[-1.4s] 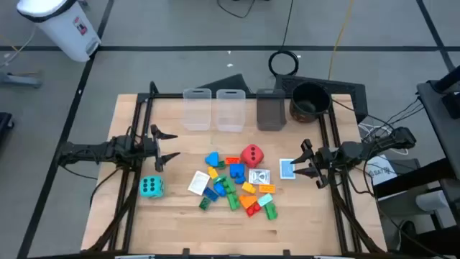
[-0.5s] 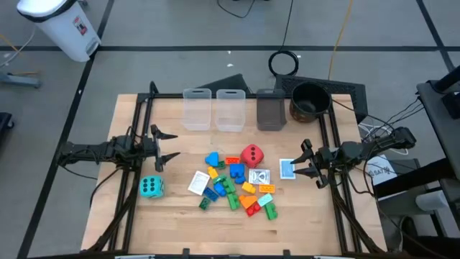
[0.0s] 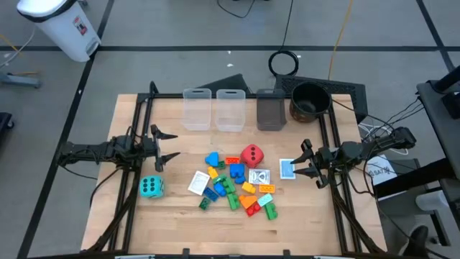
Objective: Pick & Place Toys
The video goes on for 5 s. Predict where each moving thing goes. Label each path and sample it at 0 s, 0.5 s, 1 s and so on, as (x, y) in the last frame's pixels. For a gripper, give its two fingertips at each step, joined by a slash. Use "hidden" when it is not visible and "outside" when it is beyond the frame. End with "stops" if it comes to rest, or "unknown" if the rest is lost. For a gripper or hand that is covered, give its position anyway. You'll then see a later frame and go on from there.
robot's right gripper: (293, 171)/(290, 165) (293, 171)/(290, 165) (293, 171)/(290, 165) (293, 171)/(290, 165) (293, 171)/(290, 165) (298, 169)/(295, 163) (306, 182)/(301, 175) (273, 210)/(269, 201) (259, 168)/(268, 154) (284, 172)/(298, 166) (278, 168)/(291, 163)

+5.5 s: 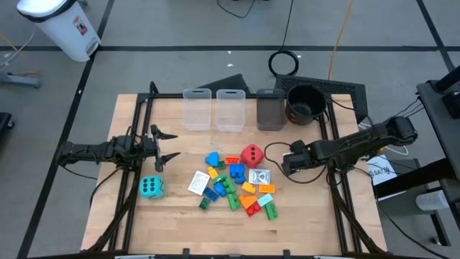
blue card deck: (289, 163) (288, 163) (275, 155) (268, 156) (263, 154) (268, 164) (275, 170) stops
large red die: (252, 155) (252, 155) (252, 155) (248, 154) (243, 150) stops
robot's right gripper: (289, 166)/(303, 161) (289, 164)/(303, 159) (285, 167)/(298, 162) (274, 163)/(283, 154) (261, 155)/(266, 145) (274, 172)/(278, 165) (266, 184)/(263, 176) (264, 192)/(257, 173) (271, 179)/(270, 160) (279, 179)/(276, 163) (280, 178)/(279, 164)

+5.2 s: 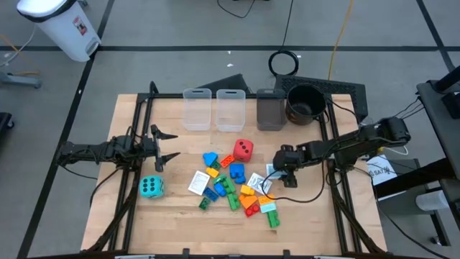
blue card deck: (276, 170) (269, 148) (258, 111) (265, 110) (269, 110) (269, 113) stops
black-and-white patterned card deck: (259, 183) (259, 183) (259, 183) (259, 183) (259, 183) (259, 183) (259, 183) (259, 183) (259, 183) (259, 183) (267, 176)
robot's right gripper: (280, 176)/(279, 164) (263, 159)/(266, 146) (255, 117)/(264, 110) (264, 110)/(275, 106) (265, 113)/(278, 108) (256, 110)/(268, 103) (252, 131)/(255, 116) (252, 194)/(245, 175) (254, 190)/(254, 175) (257, 185)/(257, 184) (273, 177)/(273, 176)

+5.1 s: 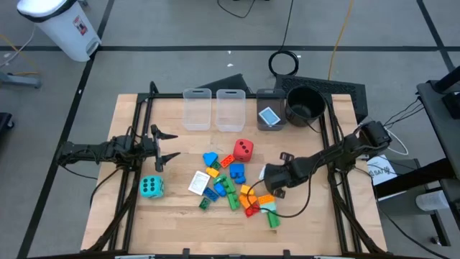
black-and-white patterned card deck: (270, 175) (272, 173) (272, 173) (272, 173) (272, 174) (267, 163) (267, 132) (270, 110) (269, 110) (268, 113) (267, 115)
robot's right gripper: (277, 173)/(277, 173) (273, 171)/(275, 167) (270, 183)/(275, 166) (275, 182)/(279, 167) (277, 182)/(280, 171) (270, 178)/(272, 166) (263, 138)/(271, 130) (268, 118)/(278, 113) (266, 119)/(276, 113) (265, 119)/(277, 113) (261, 115)/(273, 107)

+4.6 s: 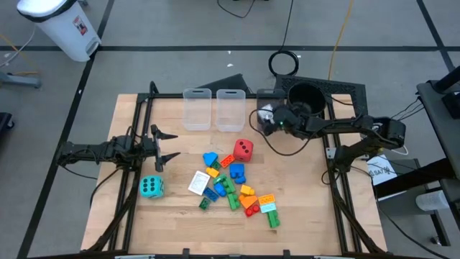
white card deck: (199, 183) (199, 183) (199, 183) (199, 183) (199, 183) (199, 183) (199, 183) (199, 183) (199, 183) (199, 183) (192, 174)
robot's left gripper: (179, 137)/(181, 153) (179, 137)/(181, 153) (179, 137)/(181, 153) (179, 137)/(181, 153) (179, 137)/(181, 153) (179, 137)/(181, 153) (179, 137)/(179, 151) (178, 136)/(179, 148) (187, 152)/(188, 165) (194, 187)/(198, 198) (184, 181)/(191, 192)
robot's right gripper: (264, 118)/(276, 112) (260, 114)/(271, 106) (263, 128)/(271, 116) (270, 143)/(275, 130) (283, 145)/(285, 132) (292, 155)/(291, 141) (289, 155)/(288, 142) stops

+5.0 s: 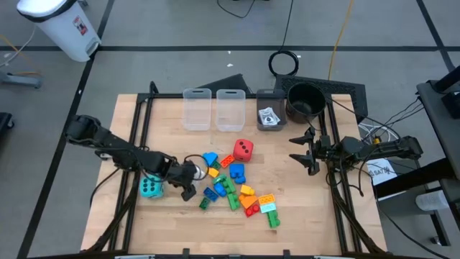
white card deck: (192, 174) (188, 172) (187, 171) (187, 171) (187, 172) (188, 172) (189, 172) (190, 172) (199, 160) (208, 148) (218, 140)
robot's left gripper: (184, 181)/(191, 192) (178, 169)/(186, 181) (178, 165)/(186, 177) (176, 167)/(184, 179) (176, 165)/(185, 177) (176, 165)/(187, 179) (178, 170)/(187, 183) (180, 171)/(187, 182) (189, 158)/(194, 171) (204, 139)/(206, 153) (215, 130)/(216, 143)

